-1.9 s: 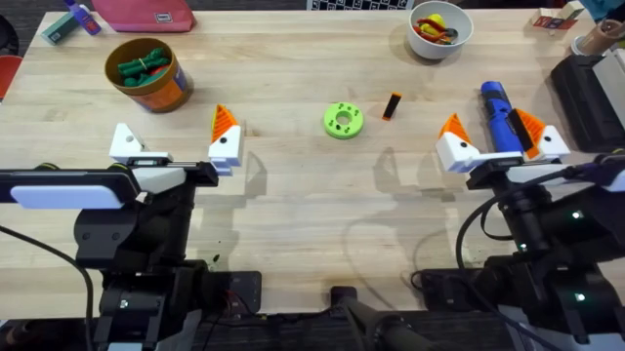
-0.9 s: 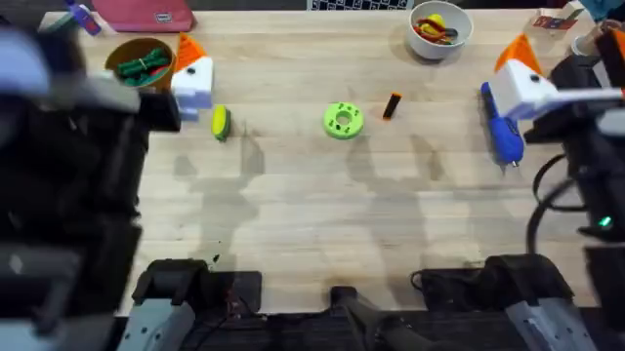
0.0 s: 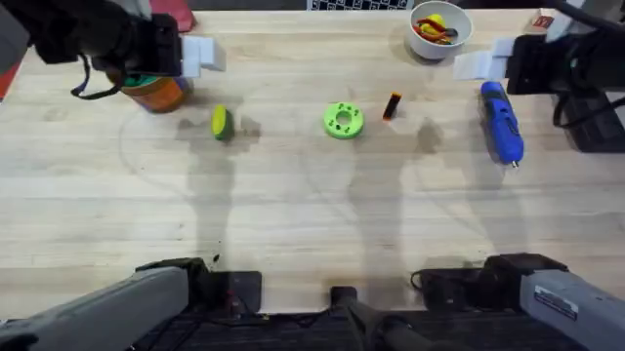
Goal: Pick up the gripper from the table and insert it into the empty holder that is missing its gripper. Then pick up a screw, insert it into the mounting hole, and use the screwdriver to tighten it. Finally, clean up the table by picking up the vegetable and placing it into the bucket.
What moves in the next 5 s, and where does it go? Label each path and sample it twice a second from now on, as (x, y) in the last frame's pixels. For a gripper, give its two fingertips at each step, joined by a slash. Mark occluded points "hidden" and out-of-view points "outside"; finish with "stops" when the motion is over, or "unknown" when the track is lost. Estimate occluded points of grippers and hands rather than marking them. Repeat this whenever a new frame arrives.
robot's left gripper: (158, 62)/(212, 63) (168, 89)/(218, 85) (200, 131)/(239, 126) (225, 125)/(225, 125) (225, 125)/(225, 125) (210, 84)/(210, 84) (186, 72)/(222, 69) (174, 55)/(223, 52) (163, 23)/(221, 26) outside/(236, 5) outside/(272, 15)

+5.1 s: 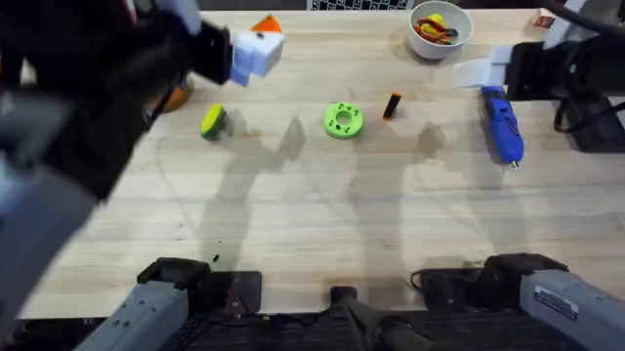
robot's left gripper: outside/(271, 20) (202, 52)/(262, 86) (231, 97)/(283, 135) (250, 121)/(292, 151) (283, 145)/(314, 193) (287, 149)/(315, 198) stops
robot's right gripper: (464, 77)/(520, 75) (464, 77)/(520, 75) (464, 77)/(520, 75) (464, 77)/(520, 75) (464, 77)/(520, 75) (464, 77)/(520, 75) (464, 77)/(520, 75) (464, 77)/(520, 75) (464, 77)/(520, 75) (426, 73)/(481, 81) (356, 70)/(407, 82)

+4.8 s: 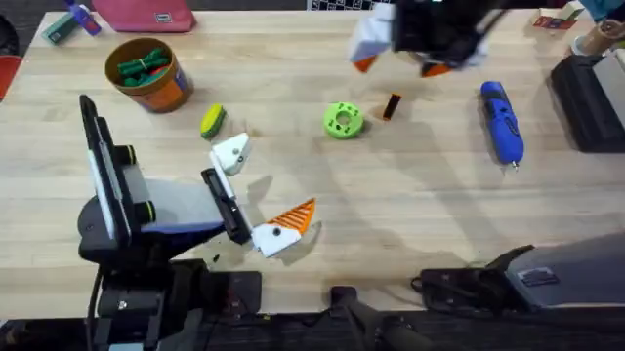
orange gripper finger with black pad: (392, 106) (392, 106) (392, 106) (392, 106) (392, 106) (391, 107) (388, 90) (384, 68) (374, 58) (340, 94) (320, 132)
robot's right gripper: (369, 65)/(422, 71) (367, 70)/(416, 89) (384, 78)/(427, 97) (384, 92)/(417, 106) (383, 96)/(409, 108) (392, 99)/(399, 102) (395, 101)/(395, 101) (406, 73)/(406, 73) (383, 41)/(383, 41) (352, 99)/(352, 99) (333, 129)/(333, 129)

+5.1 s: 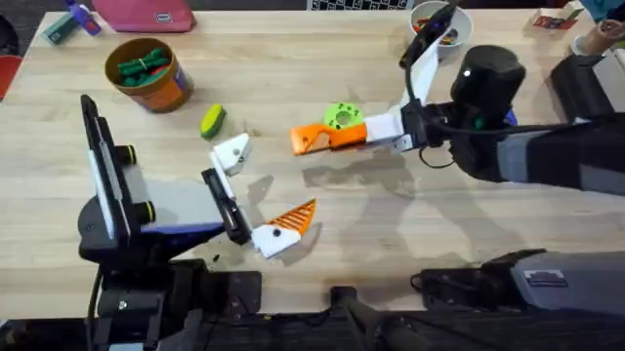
orange gripper finger with black pad: (316, 139) (310, 143) (287, 150) (275, 156) (273, 154) (270, 154) (263, 155) (255, 155) (253, 154) stops
robot's right gripper: (334, 140)/(334, 140) (331, 141)/(331, 141) (303, 147)/(303, 147) (295, 151)/(295, 151) (293, 149)/(293, 149) (289, 150)/(289, 150) (281, 152)/(281, 152) (271, 150)/(271, 150) (267, 146)/(267, 146) stops

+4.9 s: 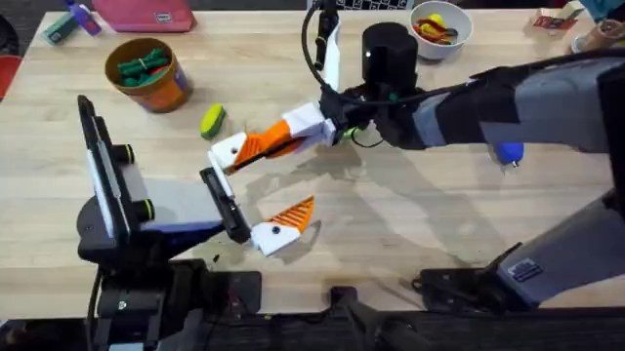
robot's right gripper: (263, 146)/(263, 146) (259, 142)/(264, 150) (254, 136)/(264, 151) (294, 94)/(314, 116) (340, 96)/(383, 104) (338, 107)/(384, 115) (326, 114)/(367, 124) (325, 115)/(358, 121) (331, 120)/(349, 123) (333, 121)/(345, 124) (334, 124)/(344, 126)

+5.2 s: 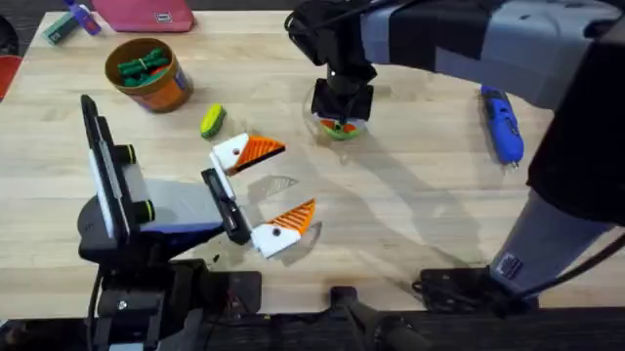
small black screw: (338, 127) (338, 127) (336, 111) (318, 97) (300, 84) hidden hidden hidden hidden hidden hidden
robot's right gripper: (336, 124)/(343, 125) (340, 125)/(340, 125) (337, 108)/(337, 108) (331, 62)/(331, 62) (308, 63)/(308, 63) (256, 97)/(256, 97) (238, 123)/(238, 123) (239, 134)/(239, 134) (235, 136)/(235, 136) stops

